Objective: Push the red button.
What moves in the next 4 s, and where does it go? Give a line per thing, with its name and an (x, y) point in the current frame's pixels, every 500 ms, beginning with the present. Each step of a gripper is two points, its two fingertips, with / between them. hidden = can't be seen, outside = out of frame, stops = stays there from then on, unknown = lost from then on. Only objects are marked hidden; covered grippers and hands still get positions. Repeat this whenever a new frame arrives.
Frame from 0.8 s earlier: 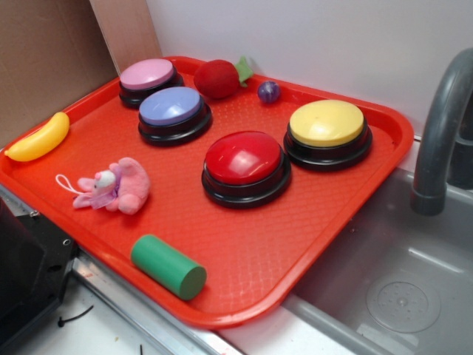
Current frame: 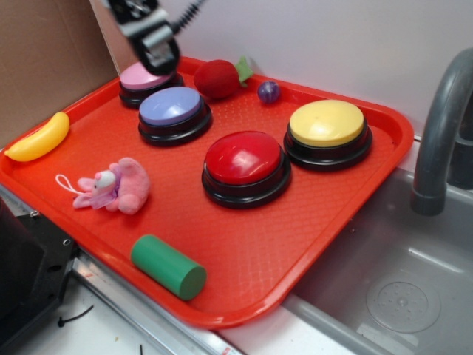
robot's right gripper: (150, 46)/(172, 69) (231, 91)/(237, 122) (256, 143)/(257, 181) (256, 148)/(257, 185) (233, 119)/(237, 154) (222, 89)/(226, 125) (207, 61)/(211, 98) (189, 56)/(193, 96) (177, 48)/(177, 87)

